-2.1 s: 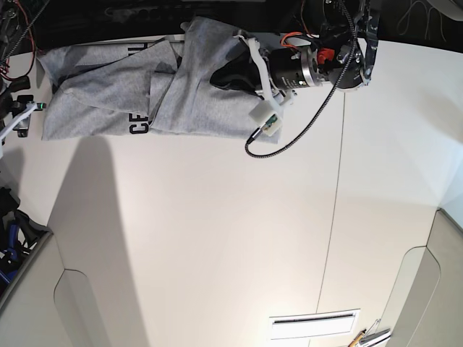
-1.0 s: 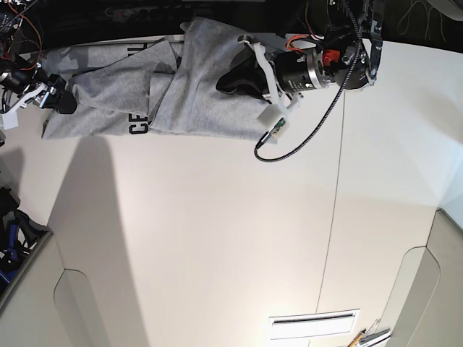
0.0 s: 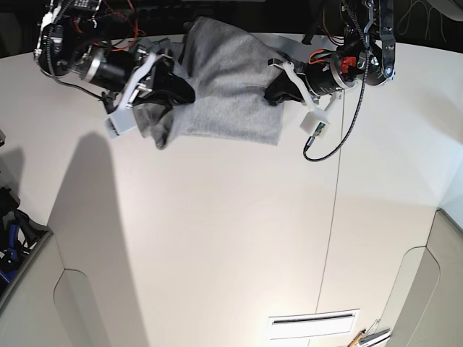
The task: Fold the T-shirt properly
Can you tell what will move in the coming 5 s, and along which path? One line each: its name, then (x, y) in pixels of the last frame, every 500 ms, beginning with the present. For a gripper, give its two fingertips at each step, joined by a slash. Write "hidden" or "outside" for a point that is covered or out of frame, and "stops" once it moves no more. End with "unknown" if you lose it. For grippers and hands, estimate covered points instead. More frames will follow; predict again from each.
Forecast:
grey T-shirt with black lettering: (211, 87) (222, 88) (227, 88) (229, 87) (238, 85) stops
robot's left gripper: (267, 92)/(266, 92) (266, 92)/(266, 92) (272, 101)/(271, 100) (295, 99)/(294, 98) (294, 99)/(293, 98) (294, 99)/(293, 99) (299, 99)/(298, 99) (300, 100)/(299, 100) (321, 108)/(320, 108) (331, 127)/(330, 126) (247, 83)/(246, 82)
robot's right gripper: (185, 104)/(183, 104) (238, 122)/(236, 123) (251, 117)/(249, 119) (254, 113)/(252, 114) (275, 106)/(265, 115) (309, 108)/(299, 118) (219, 167)/(218, 167) (232, 108)/(231, 109) (295, 82)/(295, 83) (194, 159)/(194, 160) (195, 162)/(194, 162)

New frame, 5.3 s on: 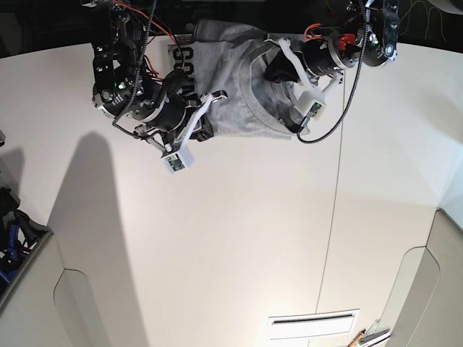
grey T-shirt with black lettering: (237, 83) (245, 93) (275, 125) (281, 133) (246, 148) (117, 150) (113, 143) stops
robot's left gripper: (264, 75)/(263, 74) (273, 116)/(273, 115) (291, 186)/(290, 186) (332, 203)/(331, 202) (362, 182)/(361, 182) (362, 184)/(361, 184) (358, 194)/(357, 194) (427, 136)/(426, 136) (422, 20)/(421, 20) outside outside
robot's right gripper: (205, 139)/(205, 139) (198, 125)/(198, 125) (199, 141)/(199, 141) (260, 165)/(260, 165) (238, 160)/(237, 160) (89, 152)/(88, 152) (80, 194)/(80, 194) (52, 140)/(51, 140) (35, 11)/(35, 11) outside outside

